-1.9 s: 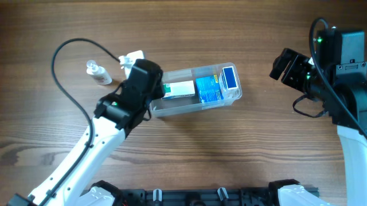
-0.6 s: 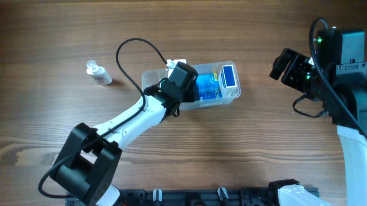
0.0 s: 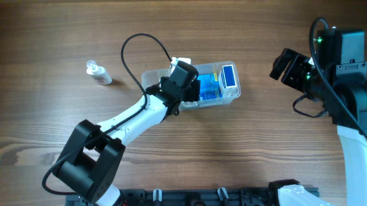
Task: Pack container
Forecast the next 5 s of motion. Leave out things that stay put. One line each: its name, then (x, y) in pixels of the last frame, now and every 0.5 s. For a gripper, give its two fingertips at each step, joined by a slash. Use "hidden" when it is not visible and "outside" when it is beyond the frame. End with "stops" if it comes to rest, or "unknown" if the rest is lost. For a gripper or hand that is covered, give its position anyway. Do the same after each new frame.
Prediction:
small white bottle: (99, 73) (99, 73) (99, 73) (99, 73) (99, 73) (99, 73) (99, 73) (99, 73) (102, 75) (118, 78) (149, 84)
robot's left gripper: (175, 83)/(195, 86) (182, 90)/(191, 91) (182, 93)/(193, 95) (172, 83)/(190, 84) (91, 71)/(113, 61) (80, 69)/(101, 62) (87, 69)/(101, 65) (91, 67)/(97, 66) (90, 75)/(96, 73) (105, 74)/(112, 72) (136, 82)/(143, 81)

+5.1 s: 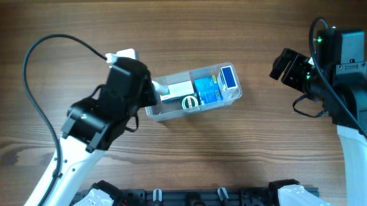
small white bottle: (155, 86) (166, 96) (170, 100) (170, 100) (170, 99) (170, 99) (170, 99) (170, 99) (170, 99) (170, 92) (171, 91)
dark green box with white ring: (189, 102) (189, 102) (190, 102) (191, 102) (192, 101) (193, 101) (193, 101) (193, 101) (193, 101) (193, 96) (192, 95)
white and green box: (176, 91) (176, 91) (176, 91) (177, 91) (177, 90) (177, 90) (177, 90) (177, 90) (177, 90) (178, 82) (179, 80)
robot's left gripper: (141, 84)/(148, 83) (153, 94)/(160, 92) (165, 94)/(171, 92) (161, 95)/(173, 90) (158, 95)/(175, 87) (129, 91)/(148, 82) (129, 88)/(139, 84) (138, 95)/(146, 93) (143, 89)/(145, 88) (146, 78)/(146, 78) (145, 71)/(149, 72)

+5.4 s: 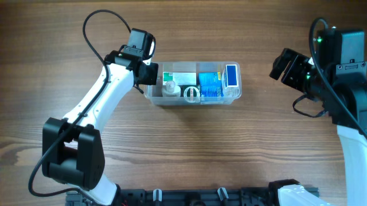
robot's left gripper: (143, 75)/(149, 76) (136, 73)/(153, 74) (68, 83)/(103, 71) (49, 101)/(85, 84) (49, 101)/(85, 84) (49, 101)/(85, 84) (49, 101)/(85, 84) (49, 101)/(85, 84) (49, 101)/(85, 84) (49, 101)/(85, 84) (42, 105)/(79, 86)
robot's right gripper: (276, 62)/(310, 78) (276, 62)/(310, 78) (276, 62)/(310, 78) (276, 62)/(310, 78) (276, 62)/(310, 78) (272, 86)/(309, 84) (262, 121)/(294, 120) (259, 121)/(289, 121) stops

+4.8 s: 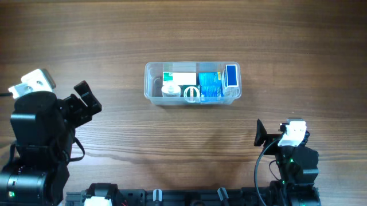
robot's left gripper: (48, 102)/(85, 84) (27, 104)/(64, 82) (39, 124)/(72, 102) (67, 128)/(96, 113) (81, 129)/(107, 117) (83, 132)/(109, 120) (86, 133)/(111, 122) stops

